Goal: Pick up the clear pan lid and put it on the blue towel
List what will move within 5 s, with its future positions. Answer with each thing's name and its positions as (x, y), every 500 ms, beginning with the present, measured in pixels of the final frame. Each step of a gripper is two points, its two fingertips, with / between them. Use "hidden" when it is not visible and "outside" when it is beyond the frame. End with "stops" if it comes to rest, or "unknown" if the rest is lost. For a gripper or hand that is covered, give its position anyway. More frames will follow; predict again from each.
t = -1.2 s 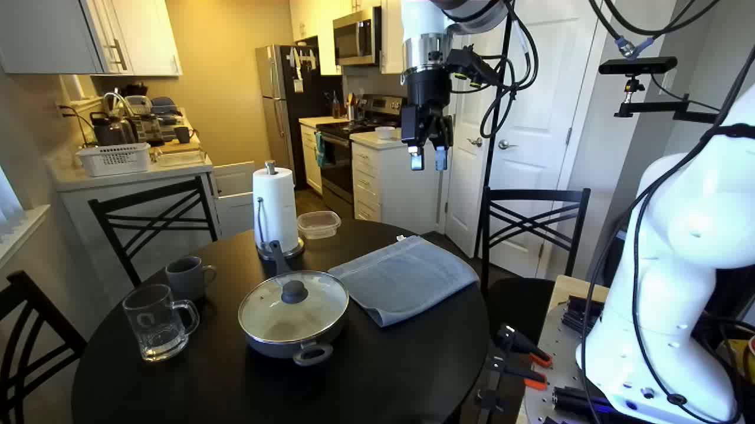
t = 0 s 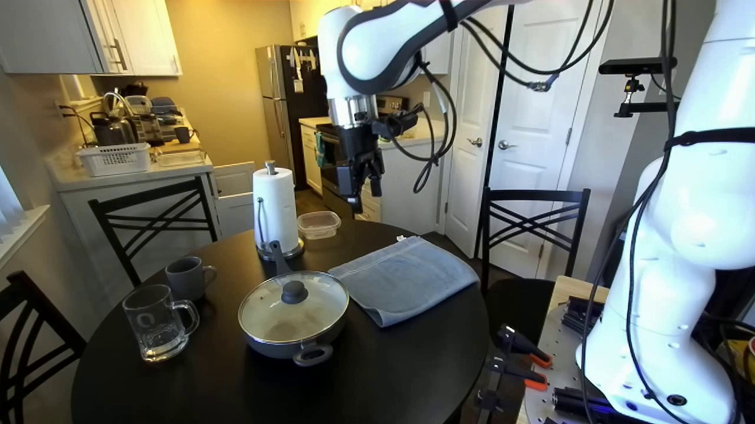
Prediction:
gripper: (377, 196)/(359, 212) (334, 221)/(320, 244) (309, 218)/(295, 242) (307, 220)/(293, 244) (308, 254)/(291, 273) (305, 261)/(286, 278) (307, 283)/(290, 302) (299, 285)/(281, 305) (302, 283)/(284, 302) (300, 285)/(287, 299) (297, 284)/(285, 296)

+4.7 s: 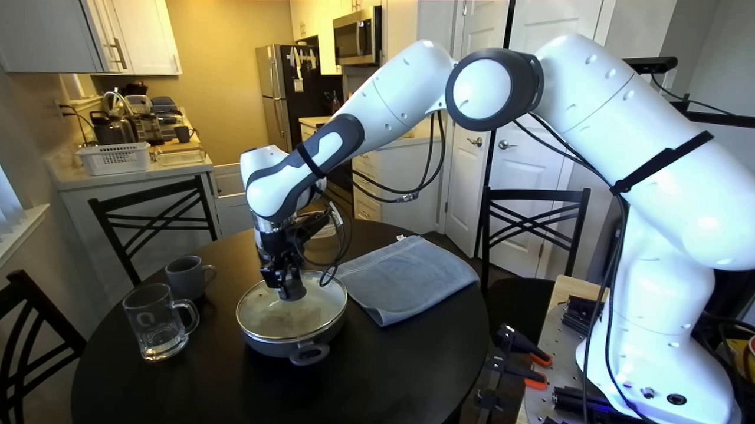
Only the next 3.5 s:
clear glass pan lid: (291, 305) (290, 298) (289, 291) (318, 262) (361, 252) (388, 270) (398, 290) (398, 290)
gripper: (298, 284)/(286, 297) (297, 283)/(285, 295) (296, 270)/(283, 282) (324, 244)/(310, 254) (367, 237)/(353, 244) (396, 255)/(382, 260) (405, 258)/(386, 266) (399, 249)/(376, 258)

